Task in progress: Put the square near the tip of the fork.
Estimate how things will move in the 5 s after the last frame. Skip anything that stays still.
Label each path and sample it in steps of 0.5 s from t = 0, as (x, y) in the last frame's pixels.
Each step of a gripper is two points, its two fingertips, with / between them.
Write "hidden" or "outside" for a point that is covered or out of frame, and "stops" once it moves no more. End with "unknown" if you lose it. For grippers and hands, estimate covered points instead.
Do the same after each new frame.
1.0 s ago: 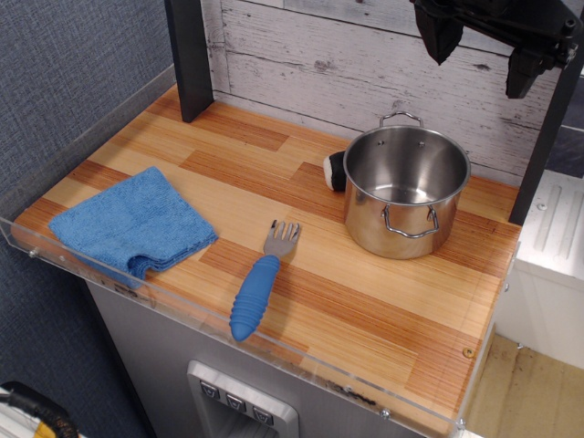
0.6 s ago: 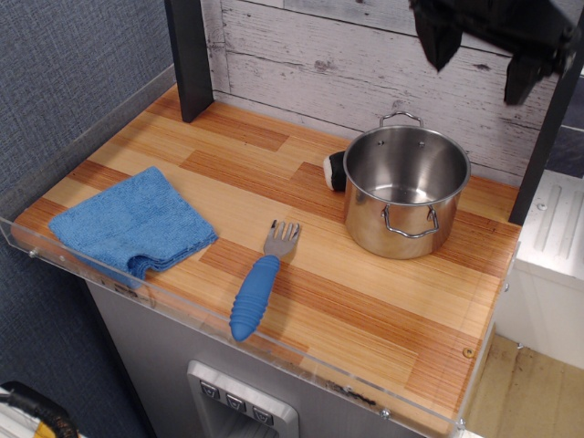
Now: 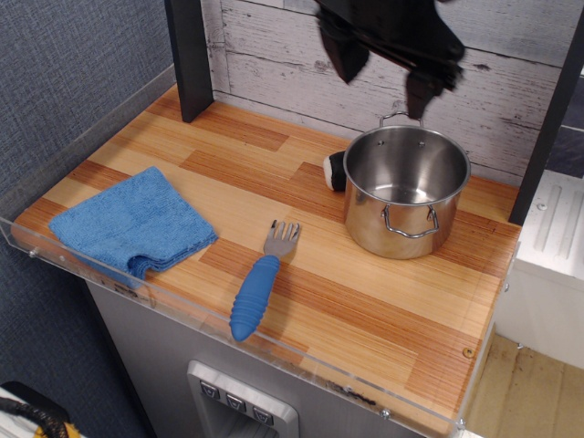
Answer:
blue folded cloth: (134, 225) (134, 225) (134, 225) (134, 225) (134, 225) (134, 225) (134, 225) (134, 225) (141, 215) (187, 198) (234, 181)
black robot gripper: (348, 83)/(415, 120) (256, 89)/(322, 123) (162, 138)/(230, 167) (85, 185)/(163, 200) (77, 224)/(159, 232) (97, 221)/(172, 233) (97, 207)/(167, 222) (122, 224)/(182, 240) (134, 215)/(191, 232) (181, 198)/(235, 215) (228, 182)/(279, 198)

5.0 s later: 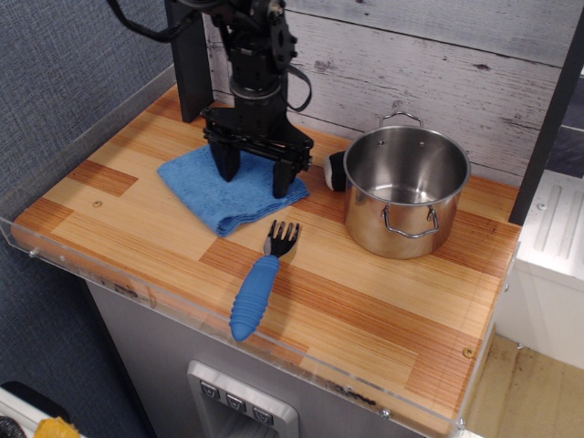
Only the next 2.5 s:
blue folded cloth: (234, 181) (265, 179) stops
black robot gripper: (228, 182)/(279, 198) (258, 180)/(309, 197) (257, 180)/(310, 195) (252, 150)/(309, 164) (246, 106)/(306, 119) (238, 65)/(302, 76)

